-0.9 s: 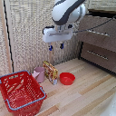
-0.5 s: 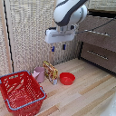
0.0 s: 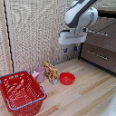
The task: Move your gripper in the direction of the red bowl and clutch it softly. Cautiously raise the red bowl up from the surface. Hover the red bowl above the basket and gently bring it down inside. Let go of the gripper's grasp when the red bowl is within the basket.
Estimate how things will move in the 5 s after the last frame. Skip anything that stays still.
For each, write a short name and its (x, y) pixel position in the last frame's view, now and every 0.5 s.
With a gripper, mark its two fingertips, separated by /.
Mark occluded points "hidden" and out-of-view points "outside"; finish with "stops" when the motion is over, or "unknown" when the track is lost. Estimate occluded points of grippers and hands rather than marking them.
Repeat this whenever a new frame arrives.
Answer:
red plastic bowl: (67, 78) (67, 78) (67, 78) (67, 78) (68, 78) (69, 78) (70, 70) (71, 59) (67, 51) (61, 44) (48, 43)
gripper: (75, 50)/(66, 52) (80, 58)/(71, 59) (81, 69)/(71, 70) (81, 76)/(72, 77) (79, 77)/(73, 79) (77, 78)/(76, 78) (78, 71)/(77, 71) (78, 59)/(78, 59) (76, 49)/(76, 49) (68, 44)/(68, 44) (56, 44)/(56, 44)

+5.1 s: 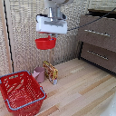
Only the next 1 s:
red plastic bowl: (45, 43) (30, 49) (18, 71)
gripper: (53, 45)/(53, 45) (39, 50)/(39, 50) (26, 71)/(26, 71)

